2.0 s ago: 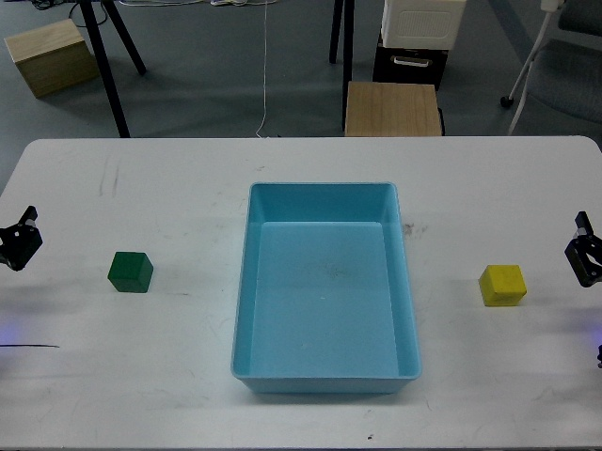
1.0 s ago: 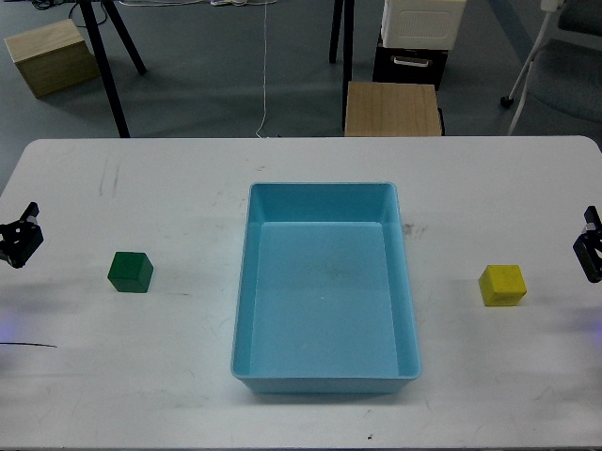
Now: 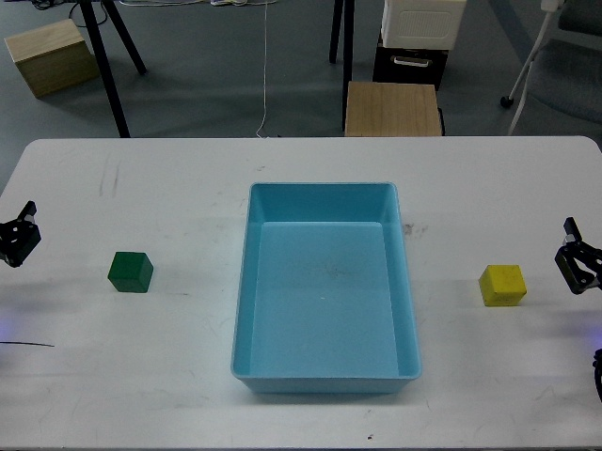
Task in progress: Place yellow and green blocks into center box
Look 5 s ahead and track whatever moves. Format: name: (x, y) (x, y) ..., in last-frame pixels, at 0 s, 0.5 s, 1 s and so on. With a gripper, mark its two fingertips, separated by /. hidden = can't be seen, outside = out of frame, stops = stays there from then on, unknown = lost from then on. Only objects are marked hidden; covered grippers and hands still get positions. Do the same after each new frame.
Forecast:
left gripper: (31, 203)/(24, 221) (31, 203)/(24, 221) (32, 205)/(24, 223) (21, 204)/(14, 222) (7, 203)/(4, 220) (1, 202)/(0, 219) (0, 201)/(0, 218) (1, 200)/(0, 216) (1, 199)/(0, 216) (3, 198)/(0, 216) outside

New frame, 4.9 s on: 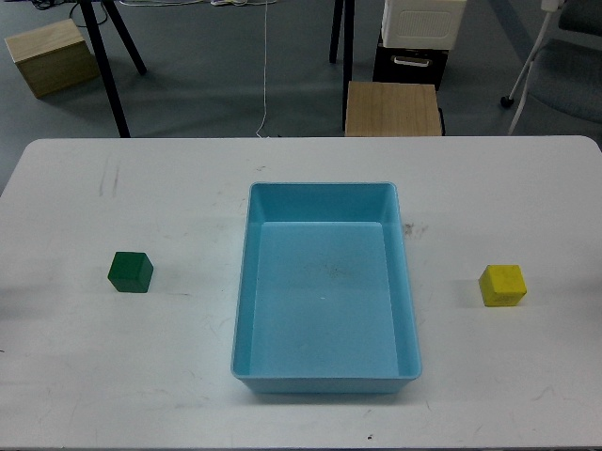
right gripper: outside (534, 210)/(578, 163) outside outside (488, 11)/(484, 23) (459, 73)/(466, 77) (460, 160)/(484, 122) (488, 224)/(518, 170) (531, 243)/(553, 181) (524, 217)/(563, 169) (533, 239)/(584, 211)

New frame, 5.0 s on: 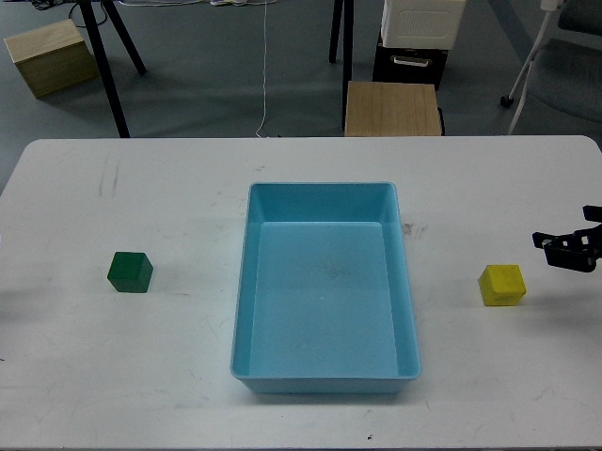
yellow cube: (502, 286) (502, 286) (502, 286) (502, 286) (502, 286) (502, 286) (502, 286) (502, 286) (502, 286) (502, 284) (502, 266)
right gripper: (533, 240)/(584, 212) (512, 256)/(551, 216) (516, 254)/(543, 230) (520, 253)/(535, 245) (524, 264)/(530, 266) (507, 270)/(514, 271) (489, 271)/(497, 272) (477, 274)/(488, 274) (474, 282)/(486, 275) (479, 286)/(491, 275) (480, 269)/(492, 258)

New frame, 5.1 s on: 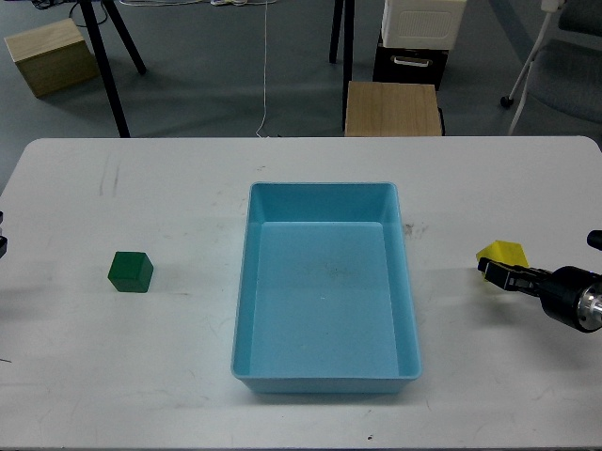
yellow cube: (502, 262) (440, 147) (322, 209) (324, 236) (332, 253) (339, 269) (337, 278) stops
blue plastic box: (325, 287) (325, 287) (325, 287) (328, 287) (333, 287) (337, 287) stops
right gripper: (480, 265)/(492, 255) (415, 153)/(428, 141) (301, 223)/(313, 201) (304, 251)/(316, 228) (312, 266)/(324, 245) (321, 282)/(332, 262) outside outside outside outside (591, 184)/(600, 211)

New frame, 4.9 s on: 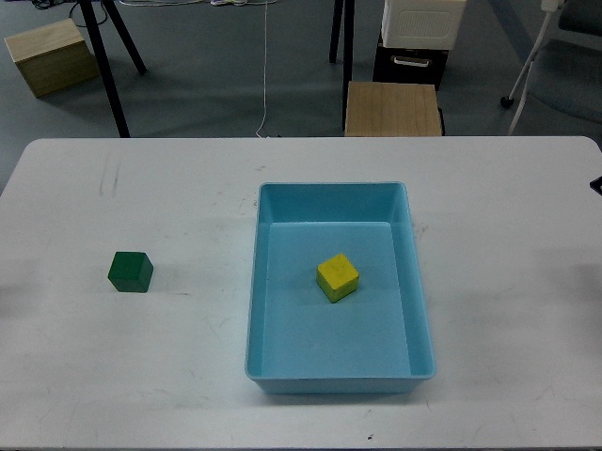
left gripper: outside outside (95, 225)/(87, 228) (87, 241)/(81, 242) (126, 268)/(119, 265) (137, 274)/(130, 268) (142, 274)/(134, 266) (147, 274)/(138, 263) (153, 270)/(143, 262) (156, 266)/(147, 260) (148, 264)/(140, 258)
right gripper: (591, 184)/(600, 211) (590, 181)/(600, 210) (587, 181)/(600, 216) (583, 178)/(600, 222) stops

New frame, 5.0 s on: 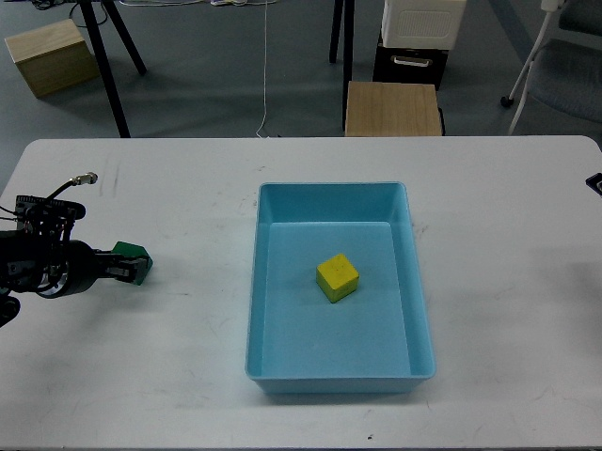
green cube: (131, 263) (120, 232) (191, 194) (256, 164) (284, 193) (309, 221) (337, 249) (338, 249) (335, 262) (337, 266) (339, 266)
left gripper: (147, 264)/(139, 257) (137, 232)/(129, 227) (206, 197)/(195, 186) (270, 171)/(256, 154) (300, 202)/(282, 184) (324, 232)/(304, 208) (352, 266)/(329, 235) (352, 266)/(329, 235) (349, 280)/(325, 245) (353, 283)/(328, 247) (365, 267)/(339, 231)
right gripper: (586, 181)/(600, 224) (583, 184)/(600, 228) (576, 196)/(595, 240) (571, 207)/(590, 250) stops

